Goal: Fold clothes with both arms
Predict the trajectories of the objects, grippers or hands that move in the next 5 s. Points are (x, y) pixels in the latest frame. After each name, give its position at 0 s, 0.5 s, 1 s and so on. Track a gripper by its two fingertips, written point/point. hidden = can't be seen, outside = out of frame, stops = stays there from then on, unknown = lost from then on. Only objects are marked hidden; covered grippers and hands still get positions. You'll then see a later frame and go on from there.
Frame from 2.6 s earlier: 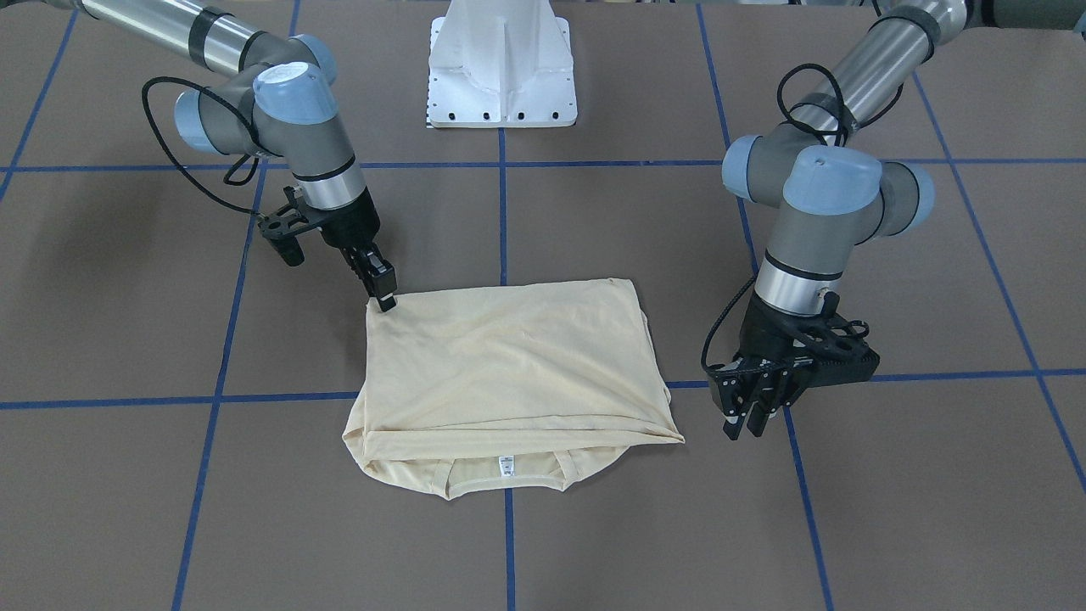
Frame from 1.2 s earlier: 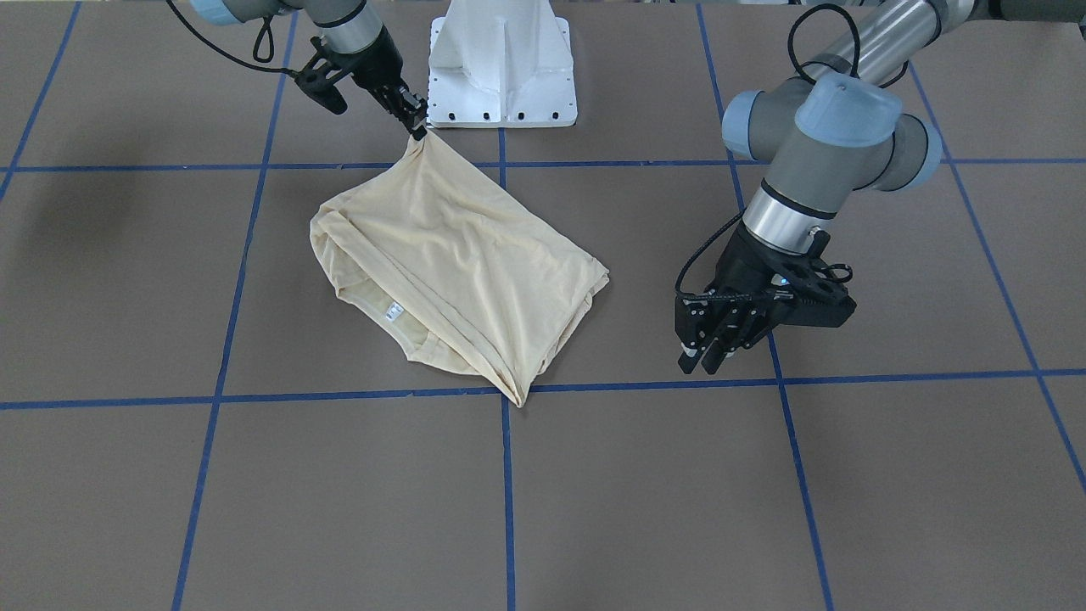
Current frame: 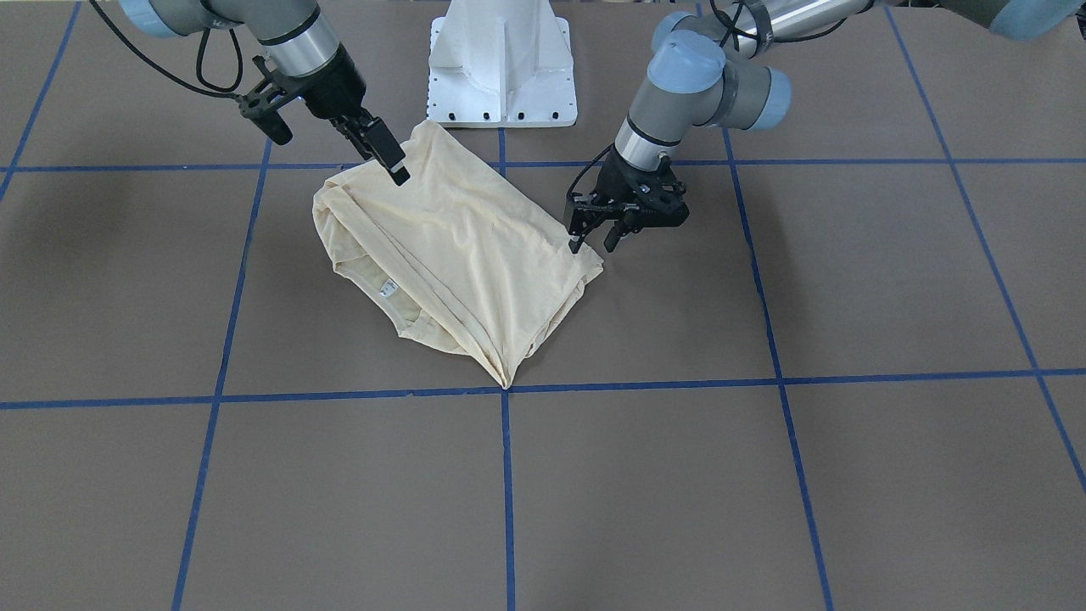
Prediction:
cream T-shirt: (453, 248) (453, 248) (453, 248) (462, 254) (480, 265) (498, 276) (517, 304) (535, 338) stops
robot's left gripper: (606, 250)/(573, 251) (599, 255)/(570, 256) (605, 262)/(577, 263) (605, 264)/(578, 265) (596, 266)/(589, 266) (624, 305)/(621, 305) (641, 389)/(639, 389) (642, 445)/(638, 446) (674, 420)/(643, 419) (685, 404)/(655, 402) (686, 402)/(654, 401)
robot's right gripper: (404, 182)/(373, 158) (398, 204)/(367, 179) (400, 208)/(369, 184) (388, 219)/(358, 194) (387, 220)/(357, 195) (386, 221)/(355, 195) (379, 226)/(349, 200) (394, 229)/(363, 203) (455, 222)/(421, 199) (477, 213)/(449, 190) (485, 227)/(462, 204)

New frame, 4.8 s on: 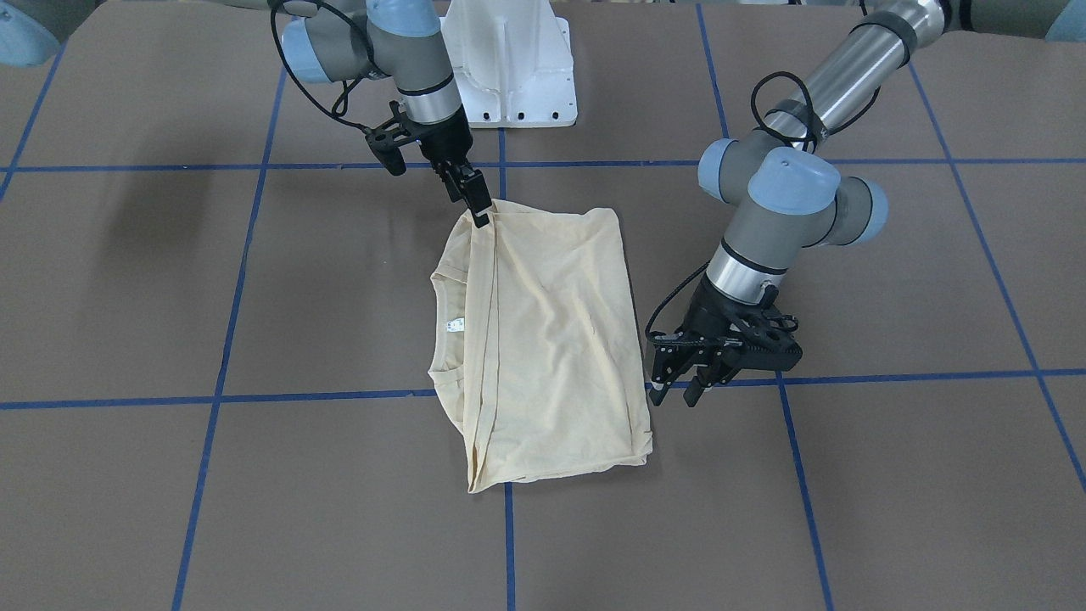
cream T-shirt: (538, 343) (538, 343) (538, 342) (534, 337) (530, 331) (526, 325) (521, 317) (521, 316) (521, 314) (522, 307) (523, 299)
robot's left gripper: (686, 402)/(654, 401) (687, 402)/(655, 401) (687, 402)/(654, 401) (687, 402)/(655, 401) (695, 380)/(664, 380) (642, 265)/(620, 268) (608, 205)/(589, 210) (594, 194)/(576, 198) (587, 193)/(577, 195) (585, 189)/(585, 189) (580, 173)/(579, 173)
robot's right gripper: (482, 225)/(459, 201) (485, 231)/(463, 208) (483, 232)/(466, 211) (478, 223)/(477, 221) (463, 216)/(462, 214) (457, 202)/(456, 201) (454, 197)/(453, 196) (455, 195)/(454, 193) stops

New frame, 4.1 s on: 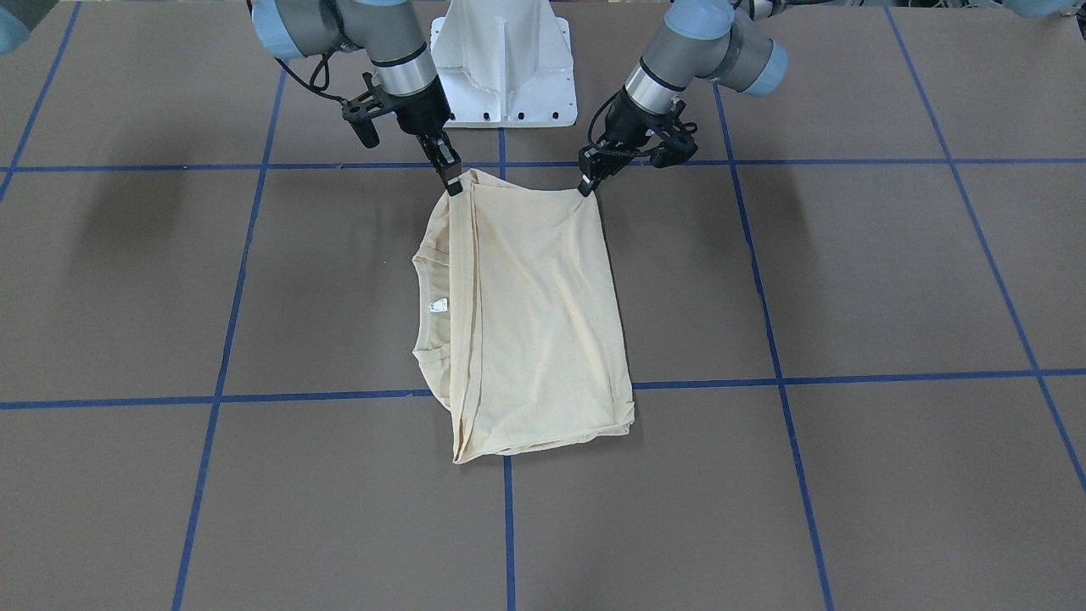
cream T-shirt: (521, 314) (522, 305) (522, 296) (516, 276) (516, 286) (520, 304) (524, 319) (528, 334) (530, 346) (531, 356) (531, 356)
robot's left gripper: (585, 194)/(582, 195) (585, 186)/(584, 186) (578, 165)/(577, 165) (577, 143)/(576, 143) (590, 171)/(589, 171) (599, 245)/(598, 245) (612, 298)/(611, 298) (618, 332)/(617, 333) (629, 378)/(627, 380) (661, 427)/(641, 444) (675, 408)/(640, 434)
robot's right gripper: (455, 193)/(454, 192) (453, 194)/(452, 192) (449, 180)/(448, 179) (436, 151)/(435, 149) (434, 183)/(433, 182) (428, 255)/(427, 253) (446, 309)/(445, 306) (454, 344)/(452, 341) (463, 393)/(461, 390) (475, 481)/(455, 444) (457, 477)/(423, 426)

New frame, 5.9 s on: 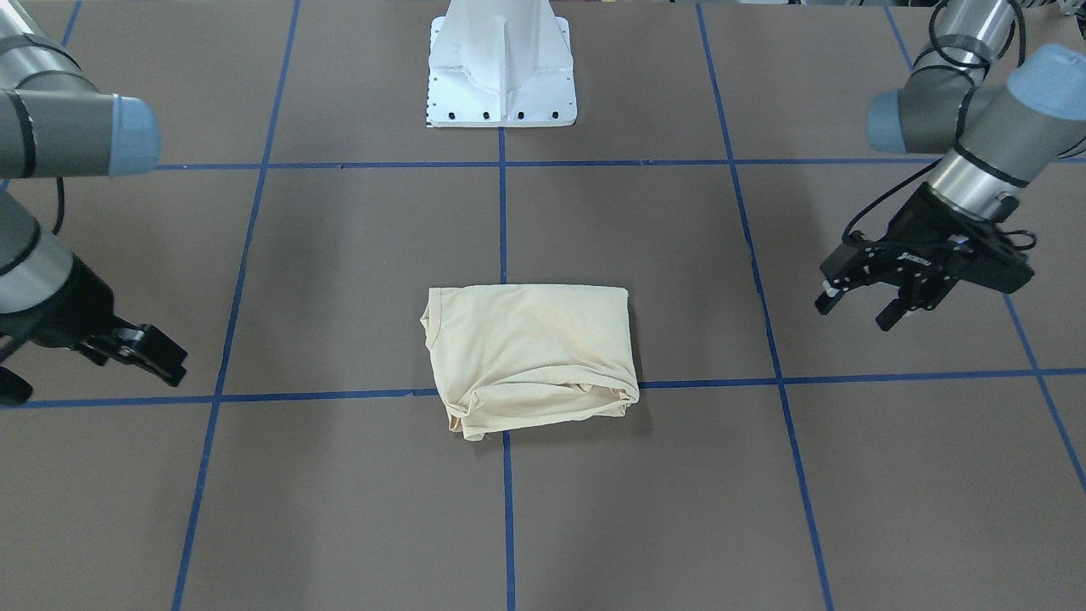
robot's left gripper: (880, 326)/(824, 310) (1051, 272)/(984, 250) outside outside outside stops
robot's right gripper: (178, 378)/(110, 360) outside outside outside outside outside outside stops

